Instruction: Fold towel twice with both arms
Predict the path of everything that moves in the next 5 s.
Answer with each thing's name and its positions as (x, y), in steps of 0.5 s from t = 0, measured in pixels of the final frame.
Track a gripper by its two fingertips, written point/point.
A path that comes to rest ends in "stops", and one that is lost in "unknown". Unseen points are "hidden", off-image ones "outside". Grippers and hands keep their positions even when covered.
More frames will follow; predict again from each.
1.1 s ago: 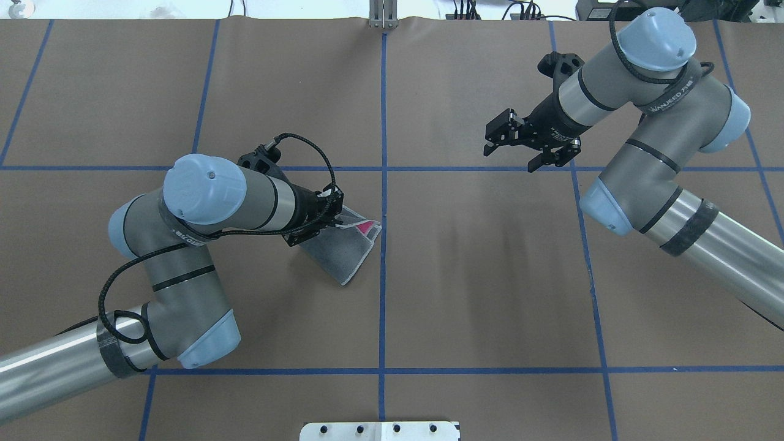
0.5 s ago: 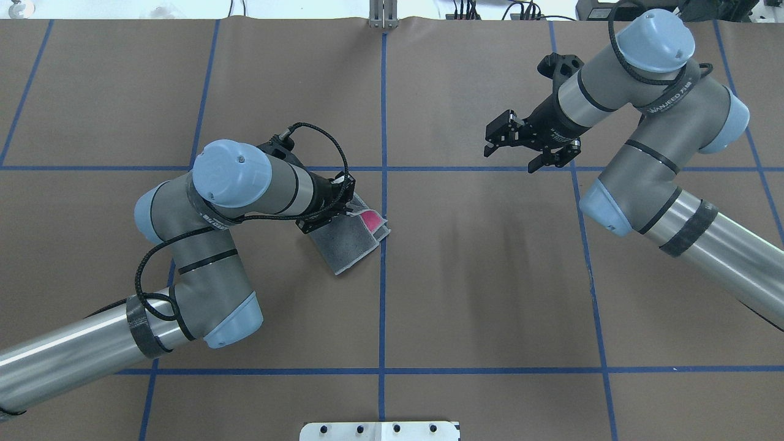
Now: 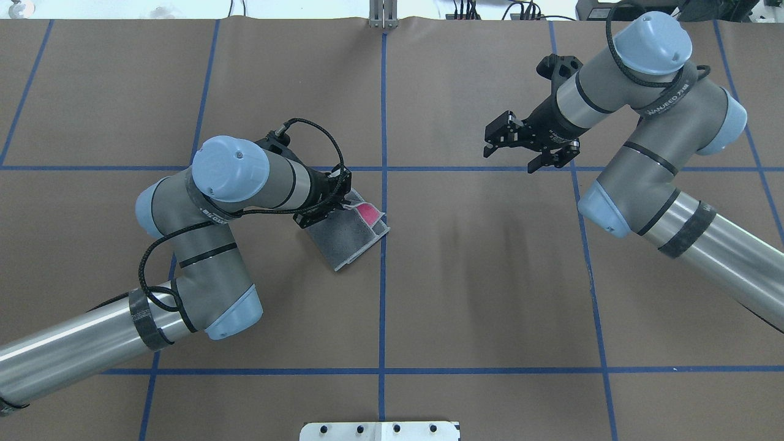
grey and pink towel: (345, 230) (345, 229) (345, 229) (344, 225) (342, 217) stops
robot's left gripper: (345, 205)/(348, 202) (336, 209)/(362, 179) (331, 213)/(359, 180) (341, 204)/(369, 171) (335, 189)/(361, 157) (340, 173)/(366, 140) (321, 132)/(348, 95) (203, 87)/(238, 59) (61, 92)/(104, 85) outside/(3, 105) outside
robot's right gripper: (487, 155)/(527, 169) (489, 156)/(529, 170) (489, 156)/(529, 170) (490, 153)/(530, 167) (490, 151)/(530, 165) (490, 151)/(530, 165) (498, 140)/(539, 154) (560, 112)/(602, 115) (661, 101)/(706, 92) (748, 109)/outside outside

